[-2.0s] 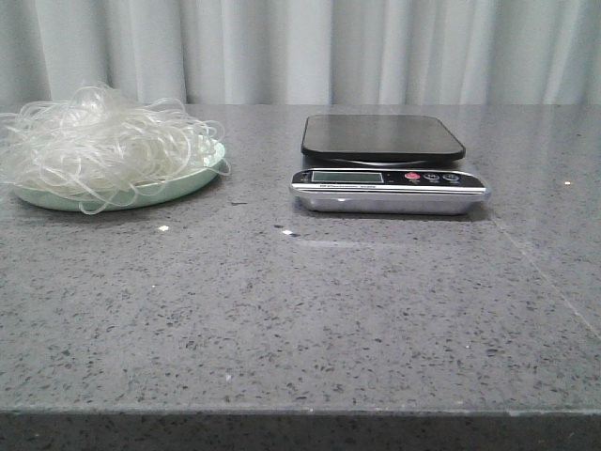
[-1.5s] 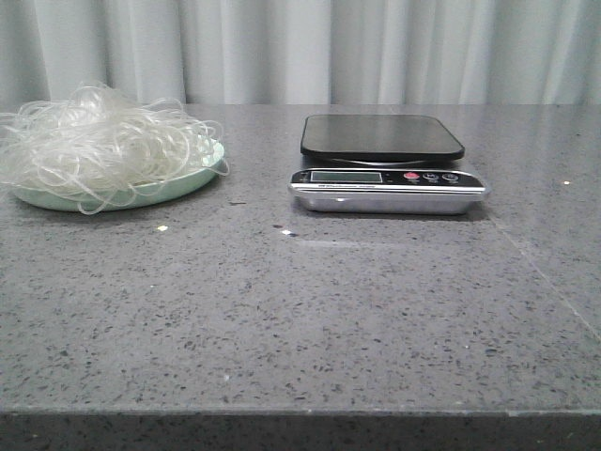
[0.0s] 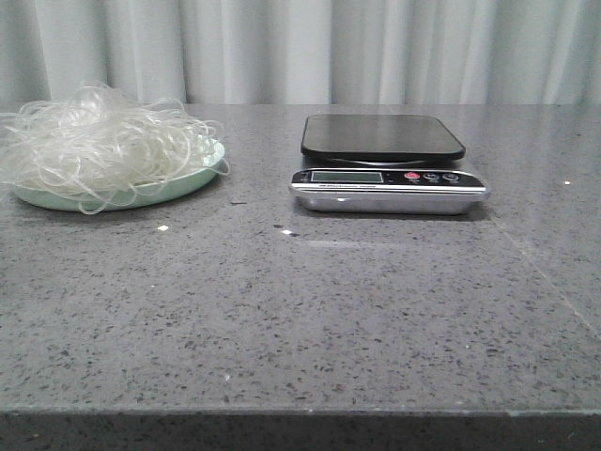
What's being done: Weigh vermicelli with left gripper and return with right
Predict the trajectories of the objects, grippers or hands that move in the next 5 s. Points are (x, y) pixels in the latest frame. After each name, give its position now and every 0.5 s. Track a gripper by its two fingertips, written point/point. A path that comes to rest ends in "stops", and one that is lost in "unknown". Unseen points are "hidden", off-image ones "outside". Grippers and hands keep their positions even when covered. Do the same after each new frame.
white vermicelli bundle: (108, 148) (108, 148) (108, 148) (108, 149) (113, 148) (177, 107) (358, 68) (387, 94) (392, 107) stops
left gripper: outside outside outside (49, 98)/(128, 104) (58, 124)/(137, 136) (144, 58)/(188, 68) (326, 28)/(361, 30) (348, 62)/(403, 68) outside outside outside

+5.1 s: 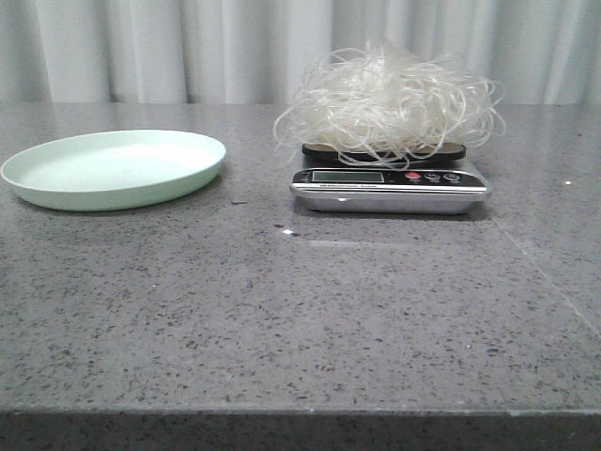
white vermicelli bundle: (391, 105) (391, 105) (391, 105) (391, 105) (391, 105) (391, 105) (391, 105) (391, 105) (391, 105) (326, 74) (260, 42)

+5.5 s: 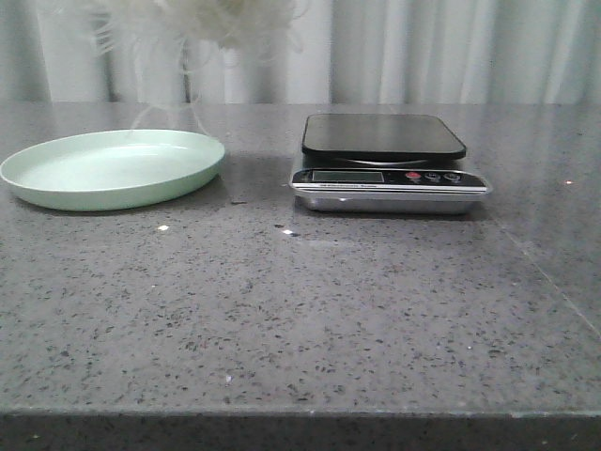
white vermicelli bundle: (193, 9) (120, 140) (115, 146) stops

